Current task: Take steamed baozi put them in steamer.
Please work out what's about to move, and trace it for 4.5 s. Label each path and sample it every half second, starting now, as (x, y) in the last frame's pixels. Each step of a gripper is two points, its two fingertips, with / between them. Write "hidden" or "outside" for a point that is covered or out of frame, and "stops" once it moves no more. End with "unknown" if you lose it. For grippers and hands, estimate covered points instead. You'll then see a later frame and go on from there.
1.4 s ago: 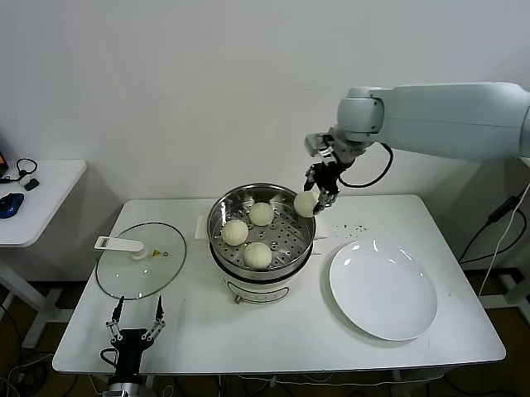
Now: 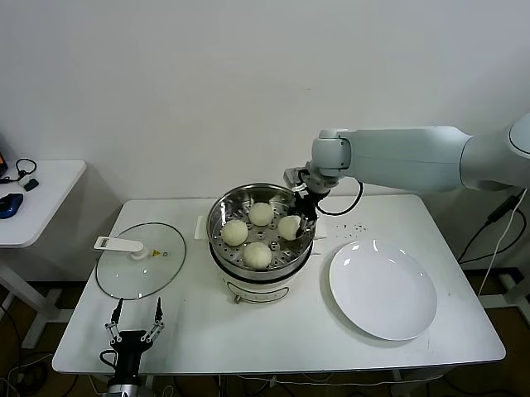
right gripper: (289, 213)/(296, 237) (286, 211)/(295, 237) (286, 207)/(295, 235) (297, 194)/(301, 223) (308, 183)/(292, 215) (342, 191)/(316, 213) (376, 200)/(340, 212) (376, 239)/(340, 248) (376, 278)/(340, 284) (376, 309)/(340, 313)

